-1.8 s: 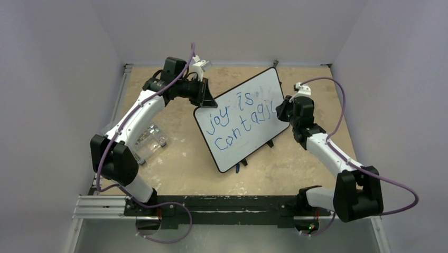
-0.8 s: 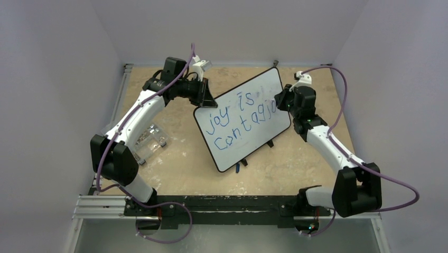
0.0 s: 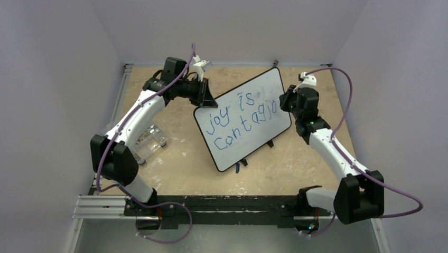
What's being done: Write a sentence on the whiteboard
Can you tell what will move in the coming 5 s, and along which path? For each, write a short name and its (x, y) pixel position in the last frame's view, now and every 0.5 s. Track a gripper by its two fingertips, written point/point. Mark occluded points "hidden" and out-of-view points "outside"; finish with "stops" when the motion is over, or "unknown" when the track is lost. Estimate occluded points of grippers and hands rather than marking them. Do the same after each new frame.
white marker: (285, 101) (284, 103) (283, 106) (283, 107) (283, 102) (284, 103) (286, 111) (288, 112) (292, 108) (295, 105) (295, 103)
robot's right gripper: (281, 96)/(283, 97) (280, 99)/(282, 99) (280, 107)/(282, 107) (281, 104)/(283, 104) (281, 96)/(282, 96) (281, 100)/(282, 100) (282, 108)/(283, 109) (288, 107)/(289, 107) (290, 103)/(292, 104) (294, 100)/(295, 101) (292, 98)/(293, 99)

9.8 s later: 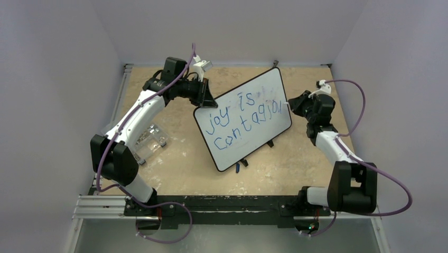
robot's left gripper: (216, 105)/(217, 105) (216, 105)/(217, 105) (216, 105)/(217, 105) (216, 105)/(217, 105) (216, 105)/(217, 105) (216, 105)/(216, 105) (216, 105)/(217, 105) (215, 106)/(216, 107) (212, 108)/(213, 109) (205, 109)/(208, 113) (204, 109)/(209, 115)
robot's right gripper: (290, 100)/(291, 101) (290, 99)/(291, 100) (288, 98)/(289, 99) (288, 103)/(289, 104) (291, 106)/(292, 106) (288, 110)/(289, 111) (287, 109)/(288, 109) (292, 106)/(293, 107) stops

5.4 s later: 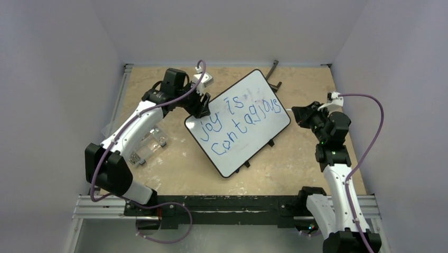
whiteboard: (238, 122) (238, 122) (238, 122) (238, 122) (238, 122) (236, 119) (233, 114) (231, 110) stops
white marker: (296, 111) (297, 120) (305, 116) (312, 109) stops
robot's left gripper: (202, 106)/(210, 113) (201, 98)/(209, 105) (230, 136)/(235, 141) (256, 162)/(258, 164) (260, 160)/(261, 161) (257, 154)/(257, 155) (247, 146)/(248, 146) (243, 146)/(246, 148) (238, 150)/(244, 154) (234, 161)/(240, 165) (237, 165)/(240, 166)
robot's right gripper: (294, 107)/(295, 108) (293, 116)/(294, 116) (303, 113)/(305, 114) (312, 103)/(313, 103) stops

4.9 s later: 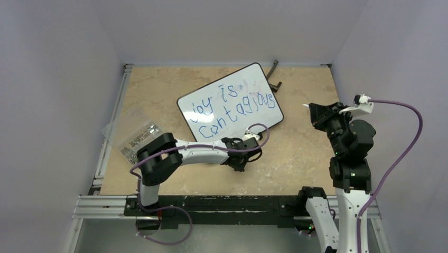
white marker: (313, 108) (309, 106) (303, 104) (287, 101) (255, 99) (230, 101) (223, 102) (216, 104) (213, 105) stops
blue marker cap: hidden hidden hidden (229, 95) (218, 91) (204, 100) (201, 102) (199, 105) stops
robot's left gripper: (236, 165)/(240, 166) (241, 166)/(243, 167) (240, 123)/(242, 123) (227, 90)/(228, 89) (215, 88)/(215, 87) (200, 100)/(200, 98) (198, 106)/(198, 104) (197, 106)/(196, 104) stops
robot's right gripper: (312, 103)/(314, 104) (312, 103)/(313, 104) (303, 100)/(304, 100) (291, 96)/(292, 97) (254, 95)/(255, 94) (225, 97)/(226, 97) (214, 98)/(215, 97) (212, 101)/(213, 100) (210, 103)/(211, 102) stops

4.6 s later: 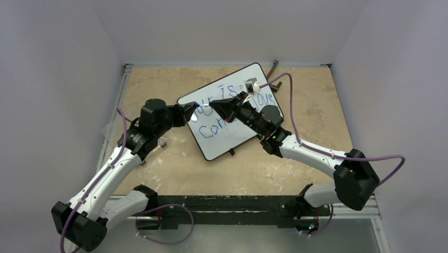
white marker: (212, 106) (210, 105) (208, 104) (198, 106) (193, 103) (186, 98) (182, 92) (185, 89) (206, 106) (227, 124) (244, 143)
blue marker cap: (197, 106) (197, 105) (197, 104) (191, 106) (186, 103) (178, 99) (172, 92) (176, 88) (197, 106) (218, 125) (235, 146)
robot's left gripper: (195, 105)/(194, 103) (195, 105)/(194, 103) (195, 105)/(195, 103) (191, 108)/(190, 106) (189, 108)/(188, 106) (183, 101)/(183, 99) (181, 94)/(180, 92) (188, 94)/(186, 88) (194, 101)/(191, 90) (189, 107)/(189, 96) (188, 111)/(191, 101)
robot's right gripper: (210, 102)/(211, 102) (208, 102)/(209, 101) (206, 102)/(207, 101) (195, 105)/(196, 104) (190, 105)/(192, 104) (182, 98)/(184, 97) (180, 91)/(181, 91) (186, 88)/(187, 88) (196, 94)/(197, 94) (228, 109)/(229, 109) (242, 144)/(243, 145)

